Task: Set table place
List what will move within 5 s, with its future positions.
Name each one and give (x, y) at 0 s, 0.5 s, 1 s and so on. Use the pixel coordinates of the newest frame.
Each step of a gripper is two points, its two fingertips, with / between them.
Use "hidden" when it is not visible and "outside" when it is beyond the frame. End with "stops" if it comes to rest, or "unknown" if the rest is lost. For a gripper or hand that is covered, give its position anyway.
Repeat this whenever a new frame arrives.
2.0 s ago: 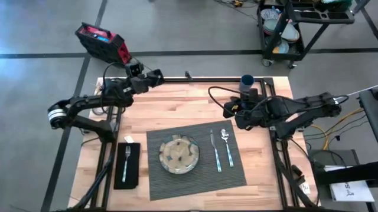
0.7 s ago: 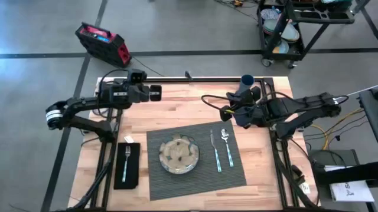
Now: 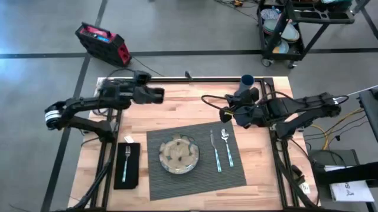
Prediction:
gray striped placemat: (194, 159) (194, 159) (194, 159) (197, 160) (200, 161) (199, 161) (199, 161) (200, 162) (202, 167) (203, 171) (203, 171)
patterned beige plate: (179, 154) (179, 154) (179, 154) (183, 154) (187, 153) (186, 153) (186, 153) (184, 155) (185, 164) (188, 170) (191, 171)
blue-handled knife: (216, 151) (216, 151) (216, 151) (219, 153) (223, 156) (223, 156) (223, 157) (223, 157) (223, 159) stops
blue-handled spoon: (227, 147) (227, 147) (228, 147) (231, 150) (236, 153) stops
left gripper: (151, 101)/(151, 99) (141, 132)/(143, 130) (142, 150)/(145, 148) (151, 152)/(153, 151) (155, 150)/(157, 149) (155, 150)/(157, 149) (155, 151)/(157, 150) (155, 151)/(157, 150) stops
right gripper: (230, 120)/(230, 118) (222, 136)/(222, 134) (228, 144)/(227, 142) (235, 144)/(234, 142) (232, 145)/(232, 143) (218, 150)/(217, 148) (207, 156)/(206, 154) (204, 156)/(204, 153) (207, 160)/(206, 158) (210, 164)/(209, 162) (211, 165)/(210, 163)

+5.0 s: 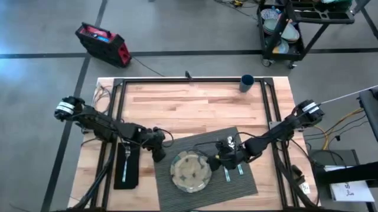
patterned beige plate: (191, 171) (192, 170) (190, 165) stops
left gripper: (157, 153)/(159, 152) (158, 153)/(160, 151) (160, 144)/(162, 143) (159, 143)/(161, 142) (159, 143)/(161, 142) (158, 142)/(160, 141) (161, 145)/(163, 144) (164, 148)/(166, 147) (167, 151)/(168, 150) (166, 154)/(168, 152) (166, 155)/(167, 154)
right gripper: (211, 165)/(210, 163) (223, 158)/(222, 155) (227, 155)/(226, 153) (228, 154)/(227, 152) (229, 153)/(228, 151) (230, 152)/(229, 150) (241, 124)/(239, 121) (252, 97)/(249, 92) (263, 69)/(259, 64) (257, 66)/(251, 58) (253, 64)/(245, 56)

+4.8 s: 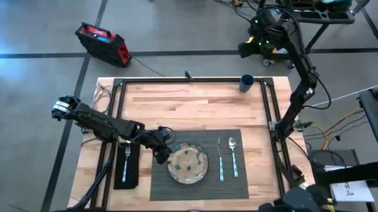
dark blue cup: (246, 84) (246, 84) (246, 84) (246, 84) (246, 84) (246, 84) (246, 84) (246, 84) (246, 84) (248, 87) (252, 91)
right gripper: (254, 64)/(246, 56) (252, 64)/(244, 55) (251, 67)/(242, 58) (250, 71)/(240, 63) (250, 76)/(239, 68) (250, 79)/(239, 71) (251, 82)/(239, 75) (251, 85)/(239, 78) (250, 87)/(240, 80) (252, 90)/(242, 84) (255, 95)/(246, 89)

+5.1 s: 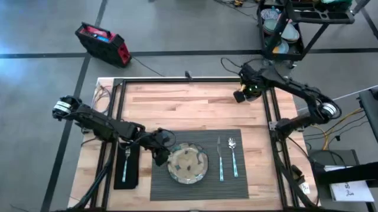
dark blue cup: (252, 92) (249, 109) (246, 116) (245, 117) (244, 117) (242, 118) (242, 118) (242, 118) (242, 118) (242, 118) hidden
left gripper: (164, 157)/(165, 155) (163, 157)/(165, 155) (163, 157)/(165, 155) (163, 157)/(165, 155) (163, 157)/(165, 155) (163, 157)/(165, 155) (163, 157)/(165, 155) (158, 159)/(159, 158) (144, 167)/(146, 165) (135, 170)/(137, 169) (129, 171)/(131, 170)
right gripper: (256, 96)/(246, 90) (251, 114)/(244, 105) (248, 121)/(242, 112) (246, 121)/(240, 112) (245, 122)/(239, 112) (245, 123)/(238, 111) (242, 121)/(236, 108) (238, 117)/(233, 107) (236, 123)/(233, 117) (234, 128)/(233, 125) (234, 134)/(233, 132)

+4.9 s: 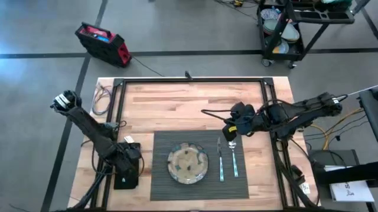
black folded napkin: (127, 165) (128, 167) (137, 164) stops
blue-handled fork: (126, 164) (127, 164) (135, 161) stops
left gripper: (129, 171)/(131, 170) (130, 171)/(132, 170) (138, 168)/(140, 167) (140, 169)/(142, 168) (141, 169)/(143, 167) (141, 167)/(142, 166) (137, 150)/(138, 148) (132, 128)/(132, 126) (125, 108)/(125, 106) (110, 95)/(110, 93) (96, 82)/(95, 80)
right gripper: (234, 134)/(233, 131) (234, 135)/(233, 133) (234, 135)/(233, 133) (234, 135)/(233, 132) (234, 135)/(233, 132) (234, 134)/(233, 132) (244, 115)/(244, 113) (257, 93)/(257, 91) (272, 74)/(273, 72) (295, 72)/(297, 70) (318, 69)/(320, 68)

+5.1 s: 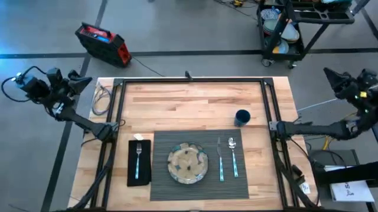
left gripper: (93, 79)/(92, 77) (90, 92)/(90, 90) (94, 97)/(94, 95) (112, 101)/(112, 100) (133, 106)/(133, 104) (137, 109)/(137, 108) (141, 113)/(140, 111) (143, 115)/(142, 113) (144, 116)/(143, 114) (146, 119)/(145, 118) (149, 123)/(148, 121)
right gripper: (323, 69)/(325, 67) (331, 89)/(333, 87) (324, 96)/(325, 94) (312, 92)/(314, 90) (286, 91)/(288, 89) (274, 94)/(276, 92) (262, 97)/(264, 96) (251, 103)/(252, 101) (243, 111)/(243, 110) (238, 116)/(239, 115) (236, 118)/(237, 116)

